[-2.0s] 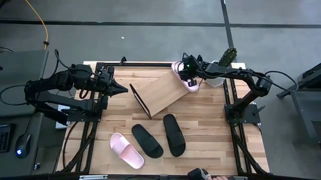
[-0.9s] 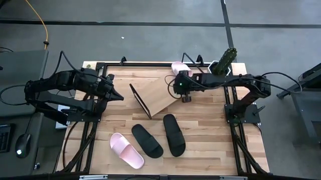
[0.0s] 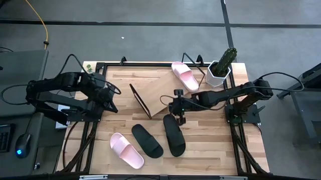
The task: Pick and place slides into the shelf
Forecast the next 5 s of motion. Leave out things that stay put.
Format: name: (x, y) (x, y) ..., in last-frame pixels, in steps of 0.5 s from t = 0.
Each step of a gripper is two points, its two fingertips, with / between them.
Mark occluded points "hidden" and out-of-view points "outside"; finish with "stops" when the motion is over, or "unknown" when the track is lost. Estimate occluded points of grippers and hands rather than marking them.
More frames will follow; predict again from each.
robot's left gripper: (117, 112)/(117, 112) (117, 129)/(117, 129) (118, 133)/(118, 133) (116, 136)/(115, 137) (116, 136)/(115, 140) (117, 134)/(117, 140) (118, 135)/(118, 141) (119, 141)/(119, 145) (121, 143)/(120, 147) stops
robot's right gripper: (169, 110)/(169, 106) (166, 120)/(166, 116) (166, 121)/(166, 117) (166, 121)/(166, 117) (168, 126)/(167, 122) stops

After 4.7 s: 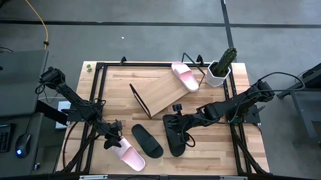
pink slide sandal: (128, 152) (128, 153) (128, 154) (129, 155) (132, 155) (136, 154) (140, 149) (144, 140) (147, 137) (149, 134) (149, 134)
robot's left gripper: (121, 142)/(121, 146) (122, 143)/(121, 145) (122, 145)/(122, 145) (123, 147)/(123, 147) (123, 149)/(123, 149) (125, 152)/(125, 152) (127, 147)/(127, 147) (132, 135)/(132, 135) (135, 131)/(135, 131) stops
robot's right gripper: (168, 127)/(167, 123) (168, 127)/(167, 123) (168, 127)/(167, 123) (167, 124)/(167, 120) (168, 122)/(167, 118) (168, 124)/(167, 120) (168, 127)/(167, 124) (165, 125)/(164, 124) (164, 131)/(163, 130) (162, 133)/(160, 132) (158, 137)/(156, 136)

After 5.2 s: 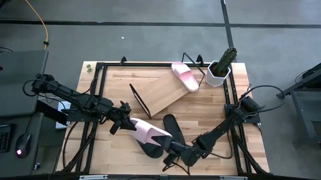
pink slide sandal: (149, 134) (150, 134) (150, 134) (152, 135) (152, 135) (152, 134) (152, 132) (154, 127) (157, 122) (160, 111) (164, 94)
robot's left gripper: (136, 129)/(136, 129) (136, 130)/(136, 130) (136, 130)/(136, 130) (138, 133)/(138, 133) (138, 133)/(138, 133) (138, 132)/(138, 132) (140, 130)/(137, 134) (137, 122)/(133, 128) (131, 118)/(127, 125) (128, 117)/(124, 125) (127, 118)/(122, 125)
robot's right gripper: (153, 139)/(152, 137) (150, 138)/(147, 136) (147, 135)/(144, 133) (145, 135)/(142, 133) (144, 134)/(143, 134) (143, 133)/(143, 133) (145, 131)/(144, 131) (147, 127)/(147, 127) (152, 121)/(152, 121) (155, 102)/(155, 102) (160, 83)/(160, 83)

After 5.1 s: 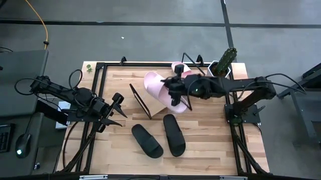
pink slide sandal: (165, 91) (173, 81) (177, 76) (180, 78) (181, 80) (180, 83) (178, 85) (176, 85) (175, 84) stops
robot's right gripper: (161, 81)/(161, 81) (170, 67)/(170, 67) (174, 62)/(174, 62) (177, 63)/(177, 63) (176, 70)/(176, 70) (177, 74)/(177, 74) (177, 75)/(177, 75) (174, 75)/(174, 75) stops

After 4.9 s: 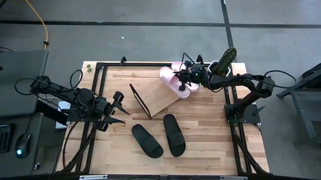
robot's right gripper: (172, 73)/(172, 73) (172, 73)/(172, 73) (171, 74)/(171, 74) (172, 75)/(172, 75) (175, 74)/(175, 74) (175, 74)/(175, 74) (176, 74)/(176, 74) (177, 75)/(177, 75) (177, 76)/(178, 73) stops

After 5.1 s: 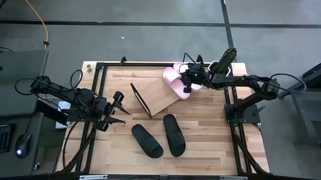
robot's left gripper: (130, 115)/(126, 122) (130, 115)/(126, 122) (130, 115)/(126, 122) (130, 116)/(126, 123) (134, 120)/(131, 126) (140, 124)/(138, 130) (142, 131)/(141, 136) (140, 136)/(139, 141) (142, 138)/(141, 143) stops
robot's right gripper: (178, 78)/(179, 74) (175, 88)/(175, 84) (171, 101)/(171, 96) (170, 114)/(169, 109) (171, 117)/(171, 112) (171, 117)/(171, 112) (173, 121)/(173, 115) (174, 125)/(174, 120) (174, 127)/(174, 121) stops

